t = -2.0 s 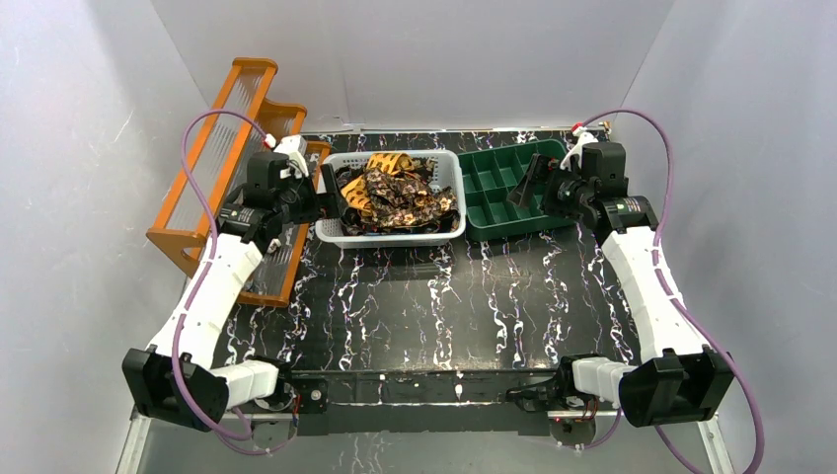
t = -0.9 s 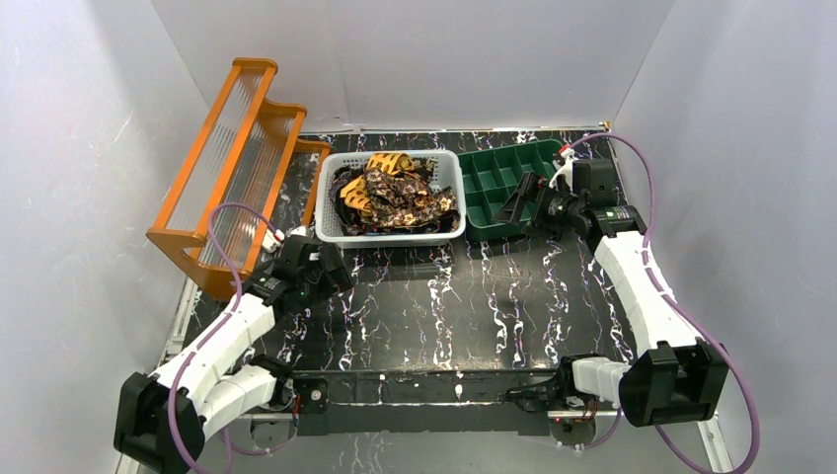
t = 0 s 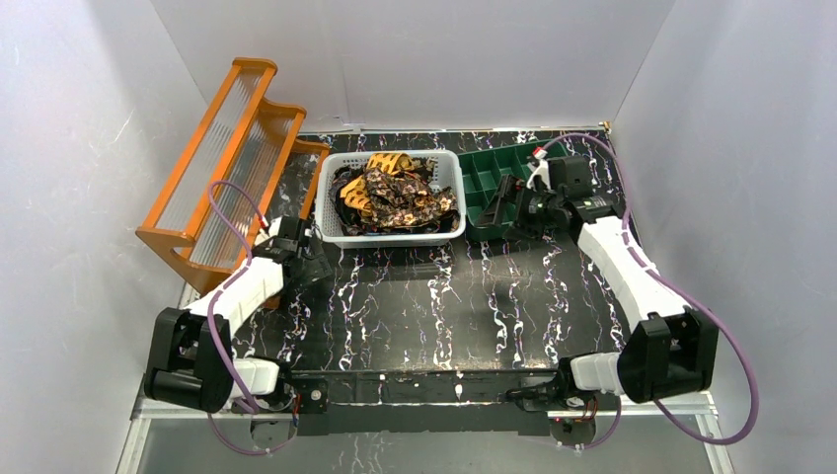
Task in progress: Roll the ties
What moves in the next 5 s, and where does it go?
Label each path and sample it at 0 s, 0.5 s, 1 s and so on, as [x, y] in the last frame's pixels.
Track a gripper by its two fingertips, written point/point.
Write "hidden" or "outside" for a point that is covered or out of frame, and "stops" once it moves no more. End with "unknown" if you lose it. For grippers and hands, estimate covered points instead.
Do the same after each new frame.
green compartment tray: [517, 190] [517, 190] [517, 190] [523, 191] [529, 191] [534, 188] stops
robot's left gripper: [287, 291]/[320, 275] [297, 276]/[330, 262] [321, 266]/[351, 254] [325, 265]/[355, 255] [342, 251]/[368, 241] [344, 242]/[369, 231] [328, 266]/[356, 254] [327, 271]/[355, 259] stops
robot's right gripper: [475, 222]/[503, 234] [473, 213]/[505, 223] [487, 201]/[518, 213] [511, 193]/[541, 207] [490, 174]/[518, 186] [427, 189]/[452, 197] [423, 191]/[449, 191] [435, 199]/[459, 205] [433, 197]/[444, 201] [430, 181]/[444, 183] [425, 189]/[447, 192]

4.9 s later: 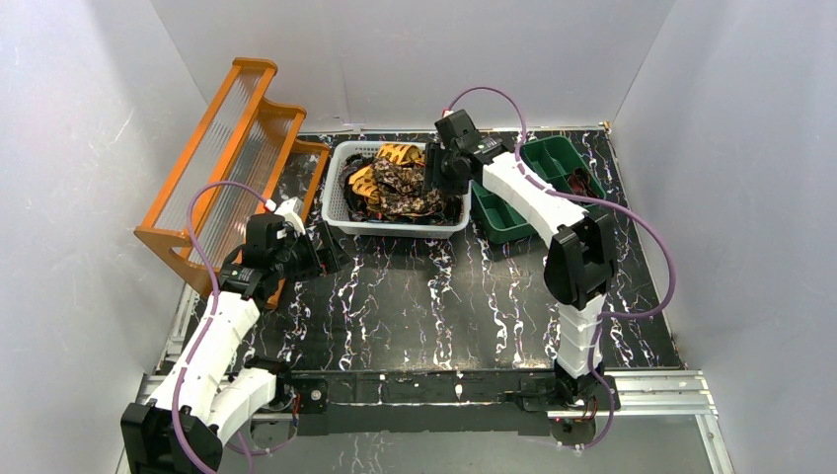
robot's right gripper: [424, 189]/[444, 192] [437, 175]/[468, 174] [443, 184]/[445, 183] [433, 174]/[435, 174] [419, 189]/[431, 189] [420, 170]/[451, 169] [427, 177]/[440, 176] [429, 176]/[453, 176] [431, 182]/[446, 181] [436, 184]/[439, 184] [435, 161]/[435, 161]

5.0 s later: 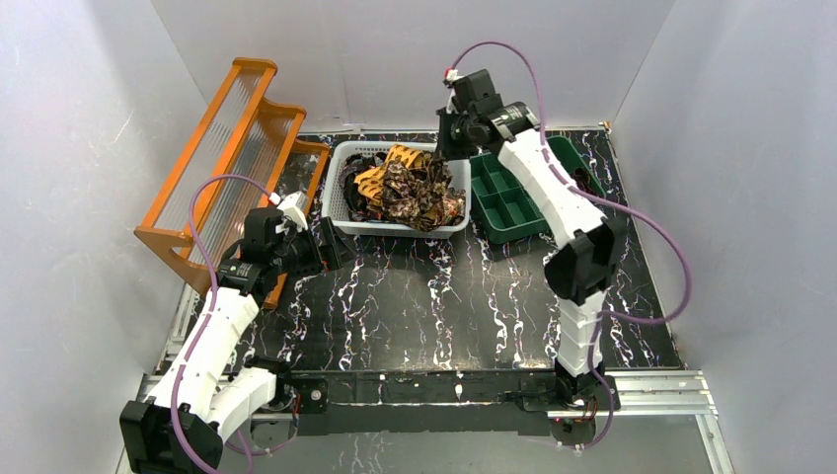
brown floral tie: [418, 195] [413, 203] [409, 244] [405, 239] [405, 235] [407, 222] [418, 211] [422, 284] [422, 288] [422, 288] [459, 284]
robot's left gripper: [327, 264]/[356, 255] [328, 264]/[356, 255] [330, 262]/[357, 253] [330, 262]/[357, 253] [328, 264]/[356, 254] [327, 265]/[355, 256] [327, 265]/[355, 255] [331, 270]/[358, 261] [337, 283]/[362, 271] stops
robot's right gripper: [436, 157]/[436, 157] [422, 198]/[422, 198] [396, 262]/[421, 252] [385, 218]/[404, 216] [387, 210]/[391, 210] [382, 190]/[382, 190] [417, 168]/[417, 168] [435, 289]/[463, 289] [429, 284]/[461, 283] [445, 284]/[455, 281] [486, 248]/[486, 249]

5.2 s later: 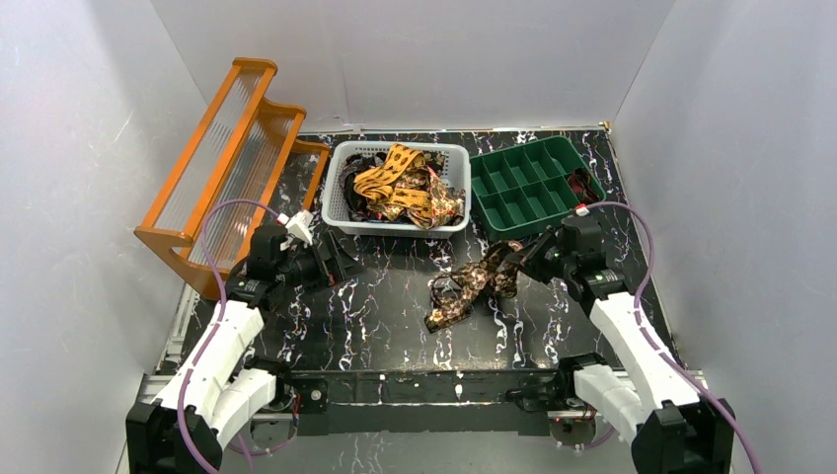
brown floral tie: [475, 282] [431, 198] [456, 242] [461, 248] [442, 256] [429, 275] [459, 308] stops
robot's left gripper: [343, 281]/[366, 269] [338, 282]/[362, 267] [331, 272]/[356, 258] [336, 283]/[361, 269] [328, 279]/[354, 263] [326, 279]/[352, 263] [339, 301]/[364, 285] [351, 301]/[381, 291] [360, 302]/[390, 297] [368, 304]/[373, 303] [363, 304]/[371, 303]
robot's right gripper: [508, 257]/[508, 258] [424, 178]/[424, 178] [466, 172]/[466, 172] [490, 203]/[490, 203] [372, 171]/[372, 171] [477, 240]/[478, 241] [502, 286]/[526, 307] [496, 263]/[533, 266] [486, 282]/[516, 266] [501, 304]/[518, 273] [498, 311]/[507, 282]

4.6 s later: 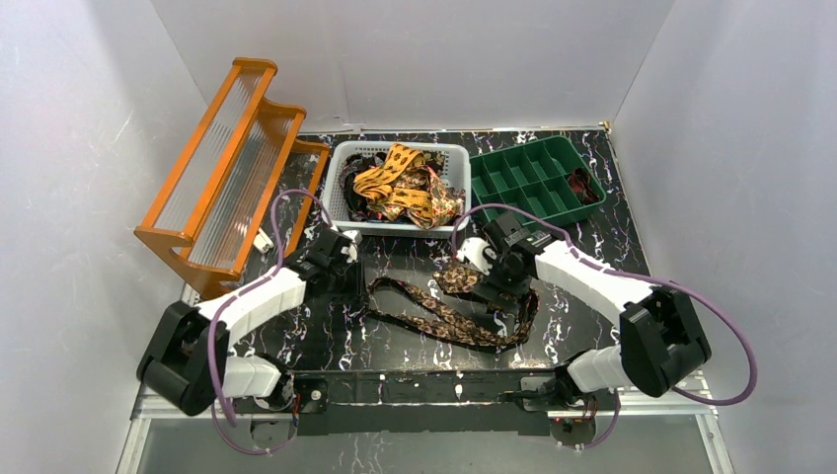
brown floral tie: [467, 309] [465, 309] [464, 309] [464, 309] [472, 294] [480, 281] [476, 302] [480, 310] [484, 310] [482, 308] [489, 299]
robot's left gripper: [366, 303]/[370, 302] [362, 304]/[373, 302] [364, 306]/[378, 304] [365, 300]/[383, 297] [372, 293]/[372, 293] [359, 253]/[359, 253] [350, 309]/[353, 308] [326, 310]/[349, 292] [328, 308]/[358, 292] stops
robot's right gripper: [504, 310]/[518, 279] [497, 311]/[506, 283] [493, 294]/[495, 290] [493, 257]/[493, 257] [535, 245]/[535, 245] [572, 219]/[572, 219] [561, 274]/[563, 281] [597, 250]/[609, 283] [573, 275]/[589, 308] [564, 294]/[574, 311] [569, 269]/[579, 283]

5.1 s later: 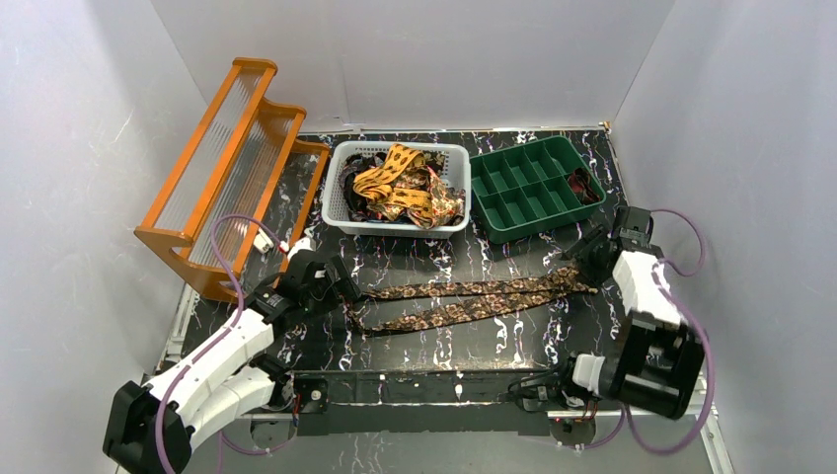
robot's left gripper: [329, 307]/[360, 290] [330, 320]/[355, 306] [328, 319]/[351, 302] [326, 319]/[349, 302] [326, 318]/[348, 301] [325, 315]/[347, 297] [326, 316]/[349, 298] [326, 316]/[349, 297] [331, 316]/[354, 298] [351, 330]/[368, 319] [359, 334]/[376, 326]
robot's right gripper: [562, 257]/[576, 276] [450, 273]/[466, 268] [387, 304]/[399, 283] [379, 293]/[382, 286] [375, 301]/[375, 300] [390, 316]/[391, 315] [405, 320]/[406, 318] [392, 336]/[394, 333] [385, 328]/[403, 315] [496, 270]/[520, 283] [538, 271]/[557, 290]

